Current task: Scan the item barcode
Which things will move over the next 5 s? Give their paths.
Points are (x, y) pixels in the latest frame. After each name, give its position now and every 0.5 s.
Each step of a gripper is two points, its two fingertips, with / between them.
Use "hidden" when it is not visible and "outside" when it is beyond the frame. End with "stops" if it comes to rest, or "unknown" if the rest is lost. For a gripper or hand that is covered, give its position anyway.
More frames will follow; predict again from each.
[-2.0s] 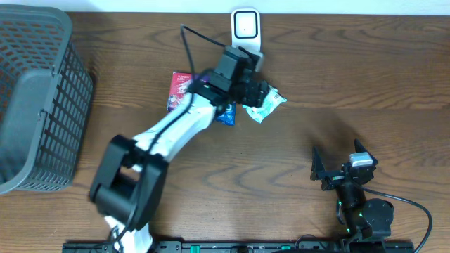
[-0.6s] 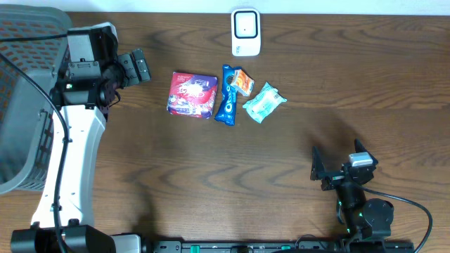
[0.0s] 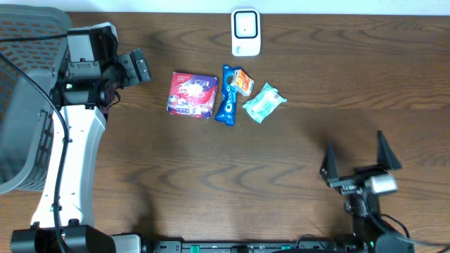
mint green packet: (264, 103) (264, 103) (264, 103) (264, 103) (264, 103) (263, 103) (262, 103) (267, 104) hidden (320, 78) (291, 90)
right gripper: (329, 141)/(380, 131) (316, 129)/(366, 114) (293, 93)/(323, 81) (275, 92)/(272, 76) (271, 94)/(275, 78) (269, 107)/(262, 97) (262, 106)/(259, 101) (268, 106)/(268, 102) (314, 76)/(315, 72) (311, 80)/(312, 76) (281, 89)/(284, 84)

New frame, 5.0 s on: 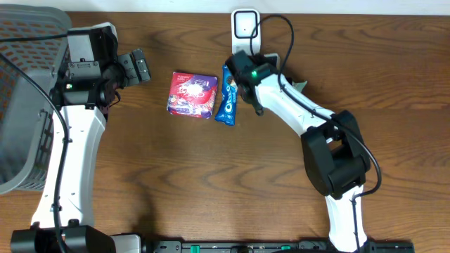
mint green packet: (291, 90) (295, 103) (295, 109) (293, 101) (289, 90) (286, 85) (284, 100) (281, 102) (278, 104) stops
right gripper: (281, 89)/(284, 84) (278, 87)/(283, 78) (286, 102)/(292, 95) (287, 97)/(290, 92) (284, 87)/(285, 83) (283, 82)/(281, 79) (283, 96)/(282, 92) (283, 96)/(284, 85) (283, 95)/(286, 79) (281, 95)/(283, 75) (270, 101)/(269, 81)

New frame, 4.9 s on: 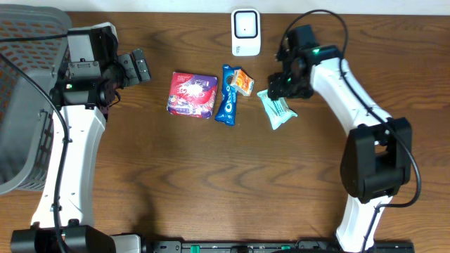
mint green packet: (276, 106) (277, 109) (276, 107) (273, 95) (269, 73) (258, 21) (254, 15) (295, 24) (392, 64) (427, 95) (427, 95)
right gripper: (270, 97)/(270, 77) (269, 118)/(266, 97) (271, 111)/(269, 101) (269, 99)/(268, 91) (267, 77)/(267, 71) (259, 30)/(262, 25) (252, 28)/(255, 22) (292, 33)/(294, 28) (380, 60)/(385, 53) (365, 66)/(379, 49) (279, 67)/(288, 50)

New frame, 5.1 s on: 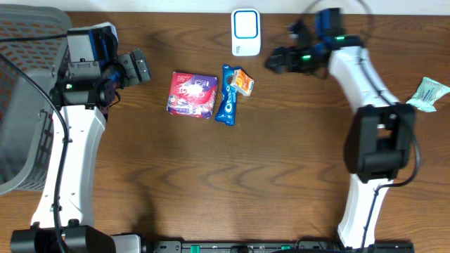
small orange pack: (243, 82) hidden (238, 82) hidden hidden (276, 85) (289, 105) (303, 117) (304, 117) stops
blue Oreo pack: (228, 95) (228, 95) (229, 94) (232, 92) (237, 92) (242, 95) stops
right gripper: (267, 67)/(276, 50) (236, 88)/(231, 71) (235, 94)/(228, 79) (238, 91)/(233, 80) (251, 92)/(249, 81) (271, 93)/(275, 80) (283, 113)/(291, 103) (302, 126)/(313, 114) (311, 124)/(320, 110) (311, 114)/(309, 107) (312, 111)/(308, 104)

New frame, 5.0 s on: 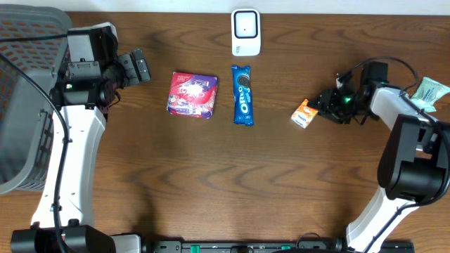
small orange pack: (304, 113) (296, 105) (287, 97) (278, 83) (267, 60) (261, 46) hidden hidden hidden (409, 85) (406, 82)
right gripper: (312, 111)/(308, 104) (301, 103)/(299, 97) (291, 95)/(289, 91) (279, 83)/(279, 78) (265, 64)/(268, 56) (253, 43)/(258, 34) (245, 22)/(251, 16) (269, 20)/(275, 13) (339, 30)/(343, 22) (387, 66)/(397, 45) (351, 59)/(362, 38)

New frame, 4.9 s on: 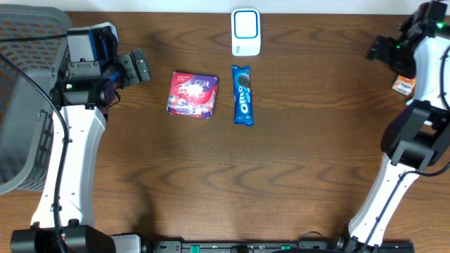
blue Oreo pack: (243, 96) (243, 96) (243, 96) (239, 97) (235, 98) (233, 98) (236, 91) (234, 71) (231, 51) (246, 37) (287, 32)
right gripper: (368, 58)/(380, 37) (283, 63)/(292, 42) (250, 86)/(256, 65) (239, 91)/(243, 75) (235, 92)/(235, 83) (232, 91)/(231, 87) (237, 81)/(236, 77) (234, 64)/(233, 60) (231, 48)/(231, 43) (247, 36)/(247, 30) (292, 31)/(293, 26)

